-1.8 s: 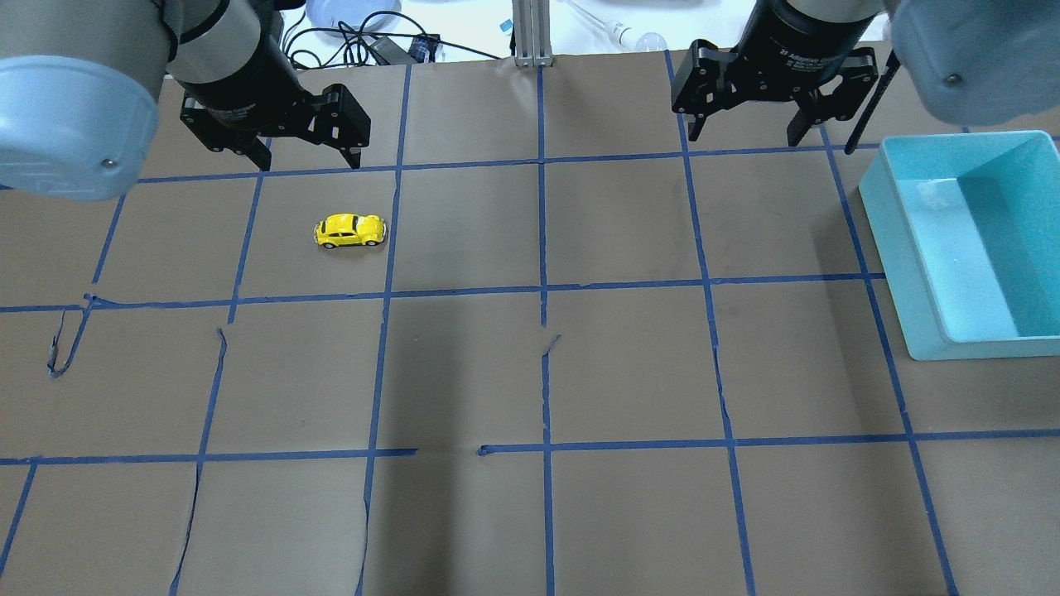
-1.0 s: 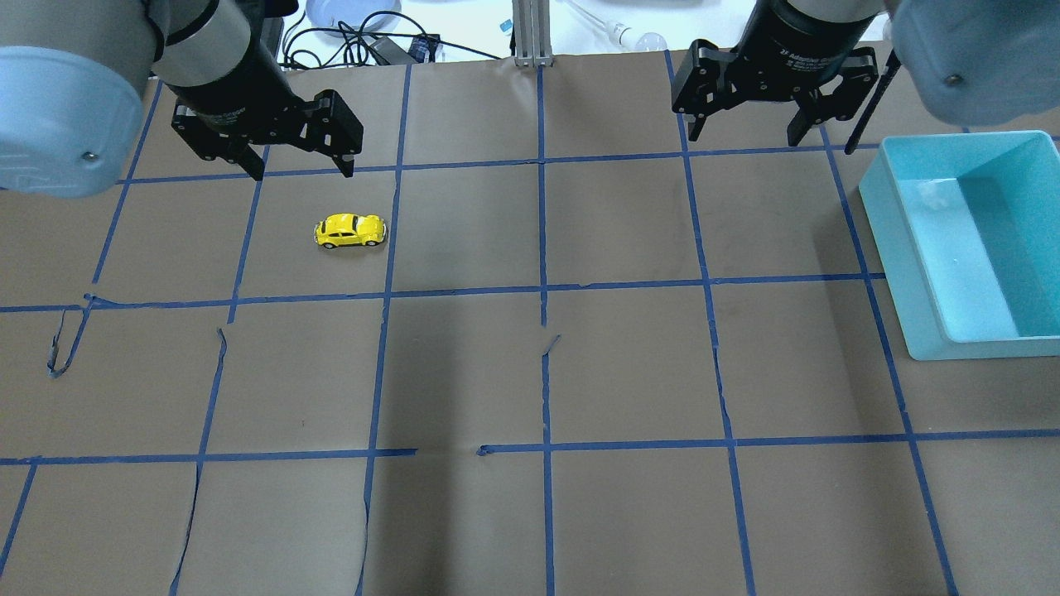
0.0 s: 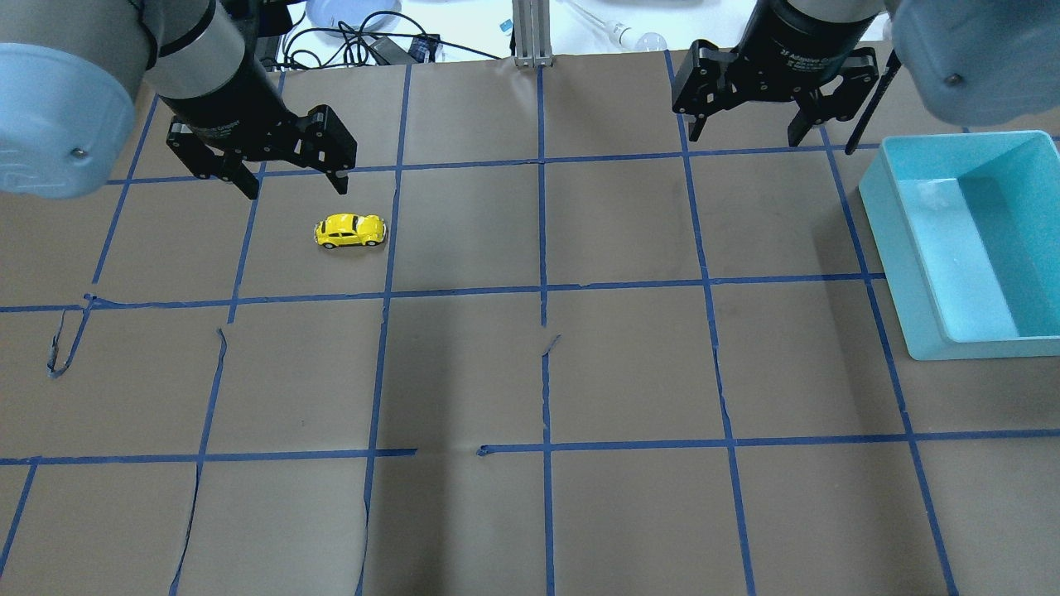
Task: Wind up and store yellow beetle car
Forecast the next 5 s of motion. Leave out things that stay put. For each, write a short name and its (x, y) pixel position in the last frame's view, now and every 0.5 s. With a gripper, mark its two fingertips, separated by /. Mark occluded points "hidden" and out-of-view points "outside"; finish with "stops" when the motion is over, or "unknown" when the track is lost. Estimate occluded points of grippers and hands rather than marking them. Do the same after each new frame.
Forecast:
robot's left gripper: (260, 193)/(341, 186) (261, 194)/(342, 188) (261, 195)/(341, 188) (256, 186)/(335, 171) (244, 209)/(310, 168) (276, 229)/(312, 175) (317, 233)/(334, 181) (335, 242)/(348, 193) (343, 248)/(353, 202) (346, 251)/(354, 210) (347, 229)/(351, 207)

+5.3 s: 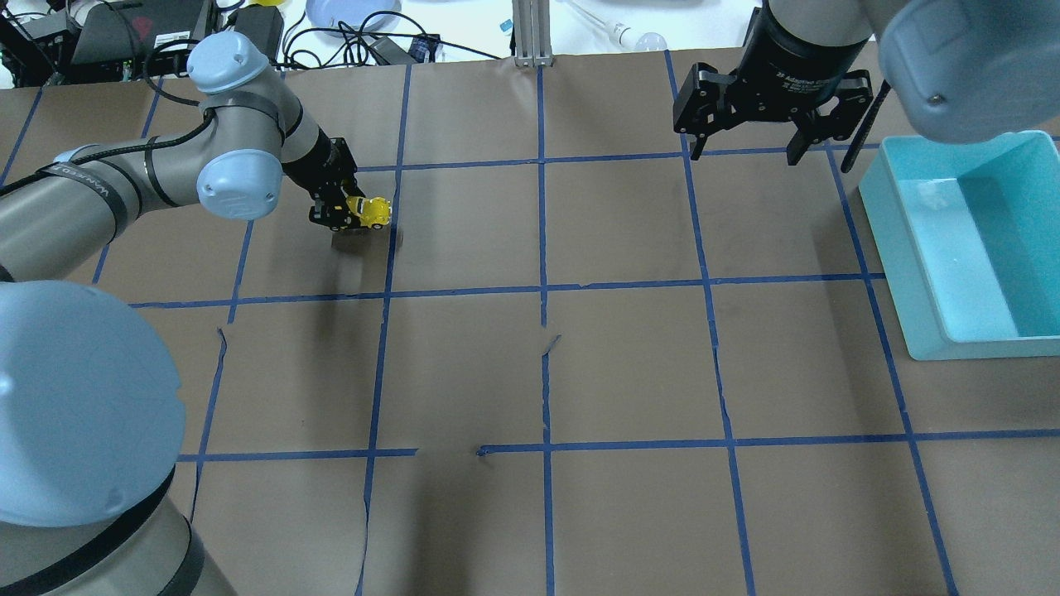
yellow toy beetle car: (358, 212) (376, 216) (380, 228) (364, 231) (344, 233) (330, 235) (322, 237) (347, 236) (444, 234) (645, 230) (755, 227)
robot's left gripper: (363, 224)/(367, 202) (383, 230)/(385, 208) (381, 238)/(384, 217) (364, 239)/(366, 218) (347, 239)/(350, 218) (326, 245)/(330, 224) (318, 248)/(323, 226) (310, 239)/(317, 201) (268, 218)/(288, 177) (191, 175)/(255, 138) (174, 163)/(256, 146)

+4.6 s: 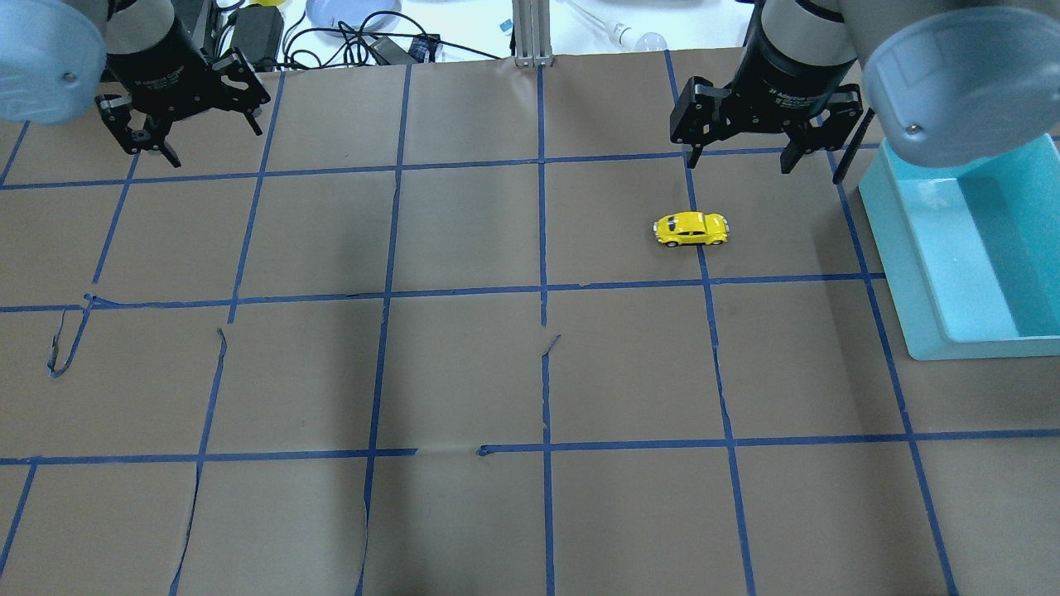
yellow toy beetle car: (691, 228) (774, 226) (831, 225) stops
robot's left gripper: (184, 165)/(255, 133) (183, 166)/(266, 151) (225, 180)/(308, 174) (227, 188)/(309, 188) (229, 201)/(311, 200) (222, 210)/(306, 209) stops
robot's right gripper: (692, 160)/(779, 165) (693, 160)/(779, 165) (692, 160)/(779, 165) (692, 160)/(778, 165) (697, 172)/(779, 158) (712, 186)/(778, 147) (720, 196)/(767, 142) (737, 201)/(759, 138) (764, 197)/(769, 132) (787, 203)/(790, 144) (820, 205)/(809, 153)

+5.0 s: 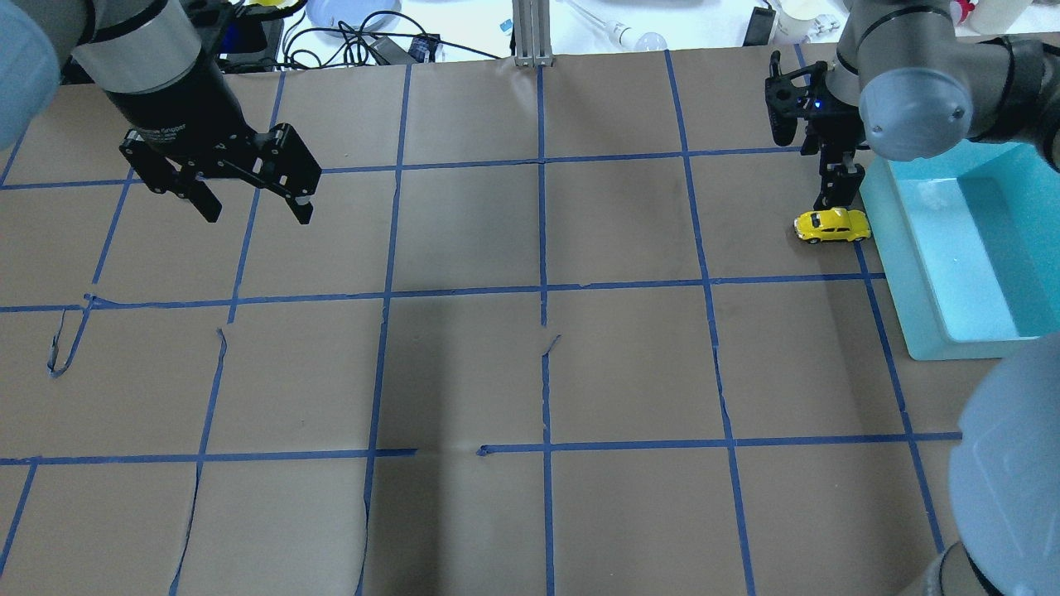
yellow toy beetle car: (831, 225) (831, 225) (831, 225) (832, 225) (836, 225) (837, 203) (859, 178) (922, 183) (967, 225) (975, 250) (969, 259)
robot's right gripper: (822, 205)/(810, 153) (834, 213)/(816, 165) (848, 237)/(831, 190) (846, 247)/(831, 207) (845, 232)/(837, 210) (840, 206)/(833, 182) (866, 180)/(859, 155) (958, 196)/(948, 171) (994, 245)/(984, 220) (982, 268)/(974, 244) (987, 277)/(972, 235)

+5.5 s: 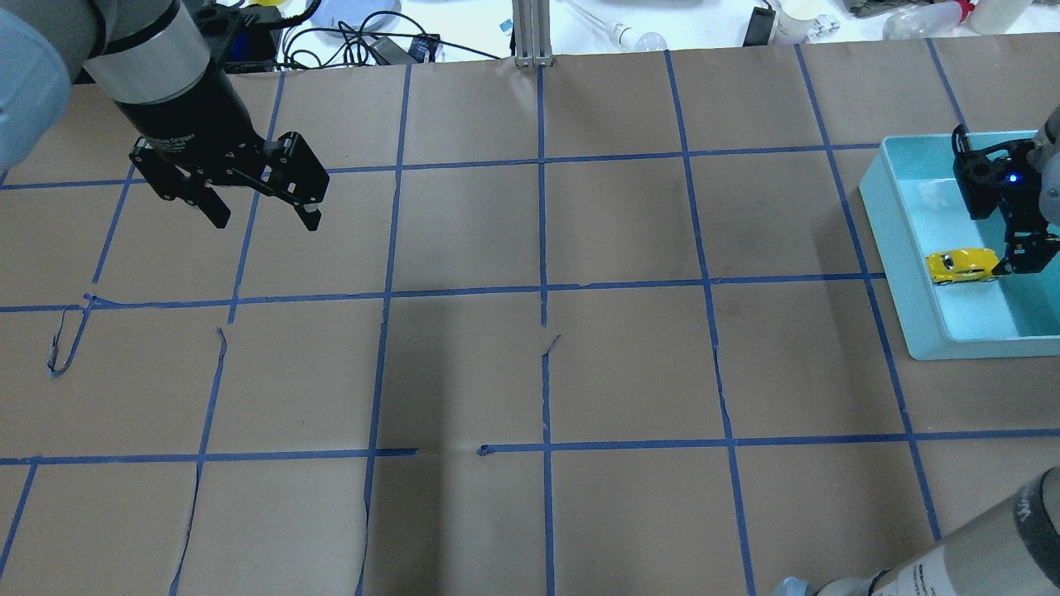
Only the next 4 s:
robot's right gripper: (1000, 271)/(982, 219) (1058, 229)/(1038, 169) outside/(1058, 129) (978, 180)/(991, 117) (805, 186)/(852, 136) (689, 177)/(764, 156) (709, 139)/(793, 123) (726, 142)/(815, 133) (716, 162)/(805, 156)

